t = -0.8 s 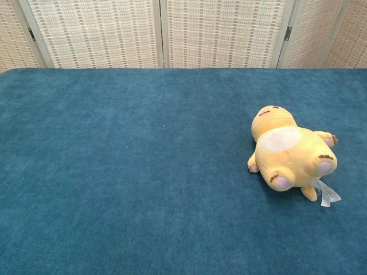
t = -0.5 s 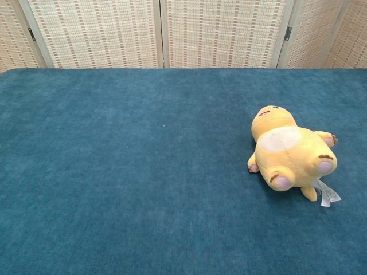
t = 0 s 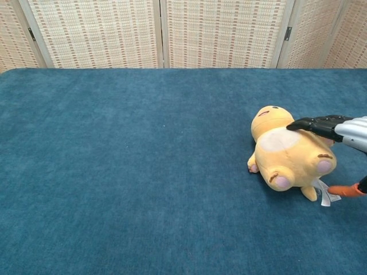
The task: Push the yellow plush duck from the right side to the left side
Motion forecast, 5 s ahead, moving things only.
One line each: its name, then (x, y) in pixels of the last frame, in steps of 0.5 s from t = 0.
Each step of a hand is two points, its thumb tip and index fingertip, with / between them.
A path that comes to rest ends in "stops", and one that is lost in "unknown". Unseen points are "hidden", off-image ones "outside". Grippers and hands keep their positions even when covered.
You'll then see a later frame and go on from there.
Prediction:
yellow plush toy: (290, 151) (272, 148) (157, 167) (144, 175) (142, 179) (141, 180) (142, 182) (138, 182) (52, 165) (8, 173) (15, 168)
right robot hand: (329, 190)/(287, 127) (290, 165)/(265, 126) (189, 188)/(150, 140) (168, 195)/(131, 146) (289, 174)/(247, 91) outside outside outside outside outside outside
left robot hand: outside outside outside outside outside (87, 207)/(137, 136) (116, 218)/(166, 152) (134, 215)/(170, 172) (56, 185)/(83, 148) (7, 191)/(25, 158) (0, 179)/(28, 120)

